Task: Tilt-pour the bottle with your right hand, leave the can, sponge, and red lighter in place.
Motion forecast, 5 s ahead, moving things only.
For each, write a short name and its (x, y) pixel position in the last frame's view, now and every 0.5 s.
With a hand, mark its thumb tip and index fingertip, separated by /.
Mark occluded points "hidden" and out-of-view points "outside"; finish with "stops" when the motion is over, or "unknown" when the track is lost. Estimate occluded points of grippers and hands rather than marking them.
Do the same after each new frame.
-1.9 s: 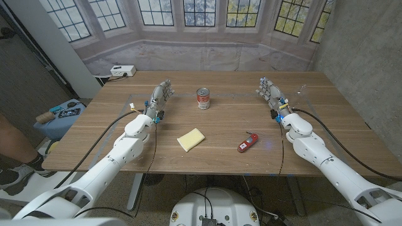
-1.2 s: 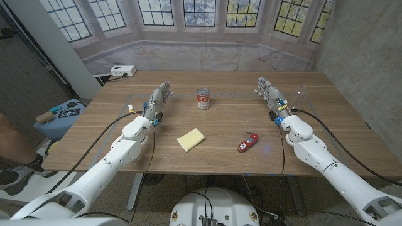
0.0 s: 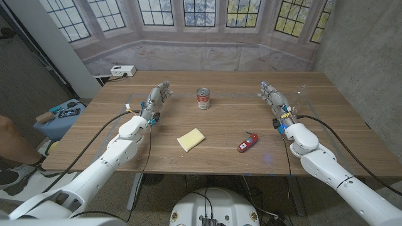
right robot hand: (263, 83)/(264, 82) (268, 85)/(270, 84) (278, 90)/(280, 90) (287, 93)/(290, 93) (292, 95)/(295, 95) (297, 98)/(301, 97) (301, 99)/(306, 98) (305, 98)/(311, 98) (306, 97)/(317, 96) (303, 98)/(318, 95) (300, 98)/(317, 93)

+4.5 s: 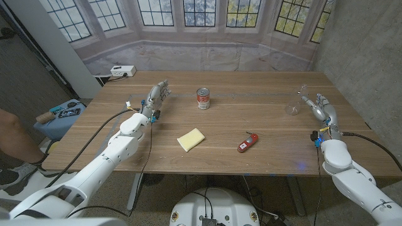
right robot hand: (303, 98)/(318, 95) (300, 98)/(317, 93) (298, 97)/(317, 92) (294, 97)/(313, 90) (290, 96)/(309, 89) (288, 96)/(306, 88) (286, 96)/(304, 88) (286, 96)/(303, 89) (285, 97)/(303, 90) (286, 98)/(301, 91) (286, 98)/(299, 92)

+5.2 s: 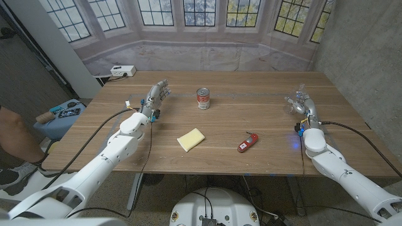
clear plastic bottle: (295, 100) (295, 99) (294, 99) (294, 99) (294, 99) (295, 99) (296, 99) (296, 97) (296, 96) (296, 94) (295, 91)
right robot hand: (286, 99)/(298, 93) (287, 99)/(297, 94) (287, 99)/(296, 95) (286, 99)/(295, 95) (287, 99)/(296, 95) (288, 99)/(296, 95) (288, 99)/(297, 94) (288, 98)/(297, 93) (288, 97)/(298, 90) (287, 96)/(298, 87) (286, 96)/(298, 84)

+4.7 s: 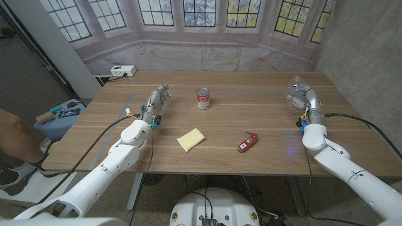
clear plastic bottle: (296, 93) (295, 90) (293, 87) (291, 85) (290, 84) (289, 85) (288, 86) (288, 87) (287, 88) (286, 90) (285, 91)
right robot hand: (287, 96)/(298, 86) (286, 95)/(298, 83) (285, 95)/(296, 80) (283, 95)/(293, 78) (281, 95)/(290, 77) (282, 95)/(289, 77) (283, 95)/(288, 77) (284, 95)/(287, 77) (285, 96)/(285, 78) (285, 96)/(282, 79) (285, 98)/(281, 80)

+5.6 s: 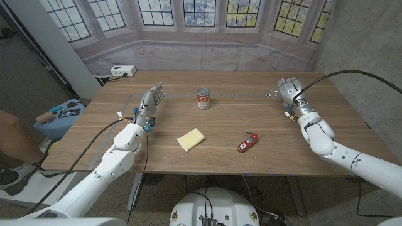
clear plastic bottle: (284, 92) (283, 93) (283, 93) (283, 93) (283, 92) (283, 92) (283, 90) (283, 88) (282, 86) (280, 83) (280, 82)
right robot hand: (285, 100)/(279, 82) (284, 100)/(277, 83) (284, 100)/(277, 83) (284, 100)/(277, 83) (284, 100)/(277, 83) (284, 100)/(278, 83) (282, 99)/(280, 81) (280, 98)/(283, 79) (278, 96)/(284, 78) (274, 93)/(283, 77) (272, 90)/(283, 77)

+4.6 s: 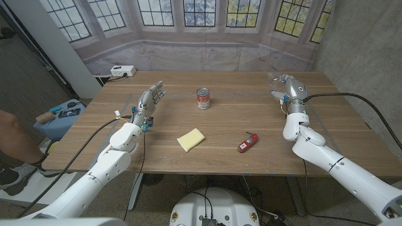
clear plastic bottle: (280, 83) (280, 82) (280, 82) (281, 83) (282, 85) (282, 87) (283, 90) (284, 92) stops
right robot hand: (273, 92)/(283, 77) (272, 90)/(283, 77) (271, 87)/(283, 78) (272, 87)/(284, 79) (273, 87)/(284, 79) (274, 88)/(284, 81) (275, 91)/(285, 84) (275, 93)/(285, 86) stops

